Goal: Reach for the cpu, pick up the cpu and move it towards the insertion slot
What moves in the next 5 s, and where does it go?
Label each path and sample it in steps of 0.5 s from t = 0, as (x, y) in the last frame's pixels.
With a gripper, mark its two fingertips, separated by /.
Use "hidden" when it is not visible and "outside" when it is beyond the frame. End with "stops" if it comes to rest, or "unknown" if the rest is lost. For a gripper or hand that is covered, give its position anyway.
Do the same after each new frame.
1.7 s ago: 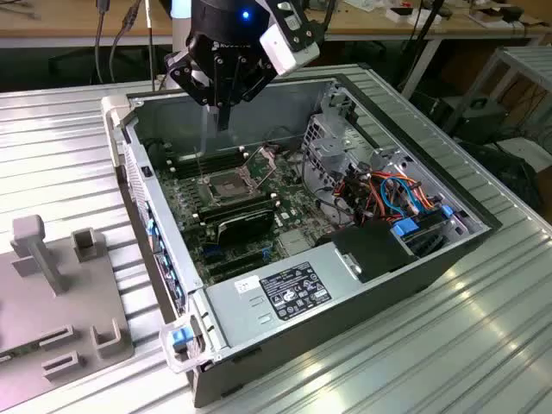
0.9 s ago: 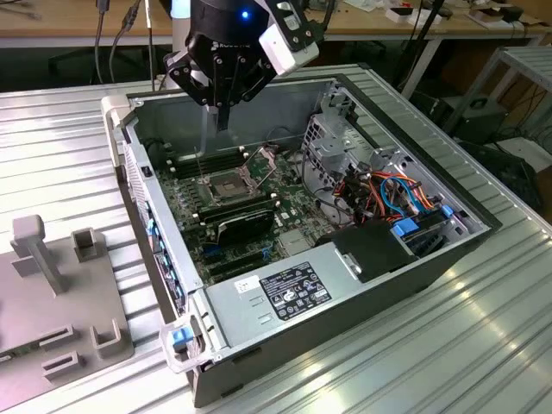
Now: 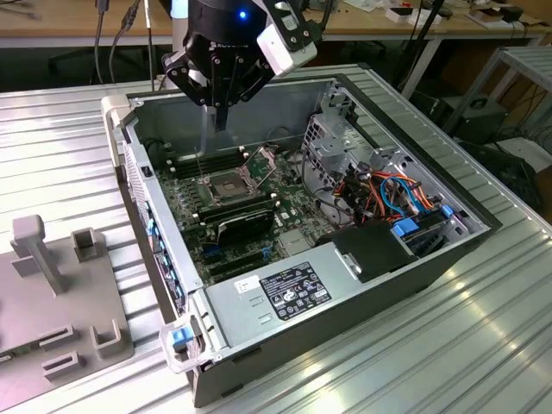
gripper: (220, 132)/(219, 132) (218, 133)/(218, 133) (218, 133)/(217, 133) (217, 133)/(216, 133) (215, 133)/(214, 133) (213, 133)/(213, 133) (212, 134)/(212, 134) (211, 134)/(211, 134) stops

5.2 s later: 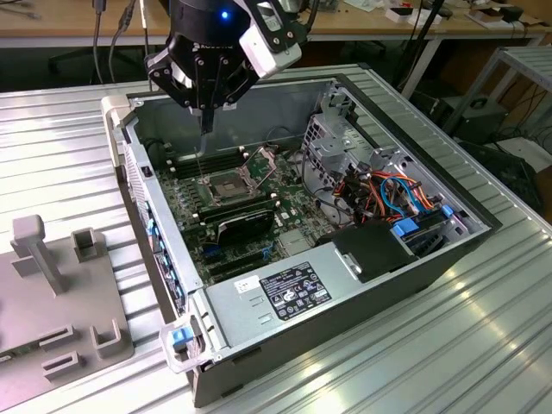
gripper: (207, 135)/(206, 135) (204, 135)/(203, 135) (200, 136)/(200, 136) (196, 136)/(195, 136) (192, 137)/(192, 137) (189, 138)/(188, 138) (185, 138)/(184, 138) (181, 139)/(181, 139) (177, 140)/(177, 140) (174, 140)/(173, 140) (169, 141)/(168, 141)

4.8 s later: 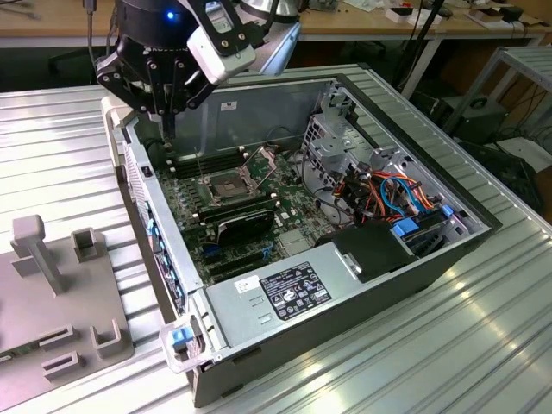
gripper: (170, 141)/(170, 141) (167, 141)/(166, 141) (161, 142)/(161, 142) (157, 143)/(156, 143) (152, 144)/(152, 144) (147, 145)/(147, 145) (142, 146)/(141, 146) (137, 146)/(136, 146) (130, 148)/(129, 148) (123, 149)/(122, 149) (116, 150)/(115, 150)

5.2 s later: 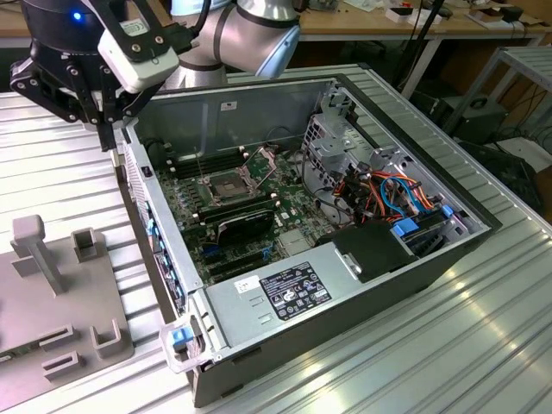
gripper: (113, 150)/(113, 150) (107, 151)/(106, 151) (100, 152)/(100, 152) (94, 153)/(94, 153) (89, 154)/(88, 154) (85, 155)/(85, 155) (85, 155)/(84, 155) (81, 155)/(81, 156) (74, 157)/(73, 157) (66, 158)/(65, 158) (58, 159)/(58, 159)

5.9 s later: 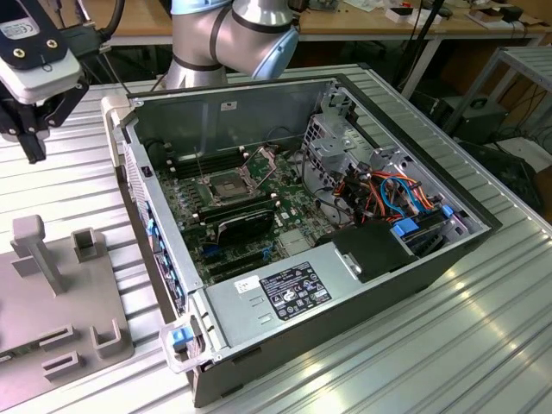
gripper: (44, 162)/(43, 162) (35, 163)/(34, 163) (25, 165)/(24, 165) (13, 167)/(12, 167) (4, 168)/(4, 168) outside outside outside outside outside outside

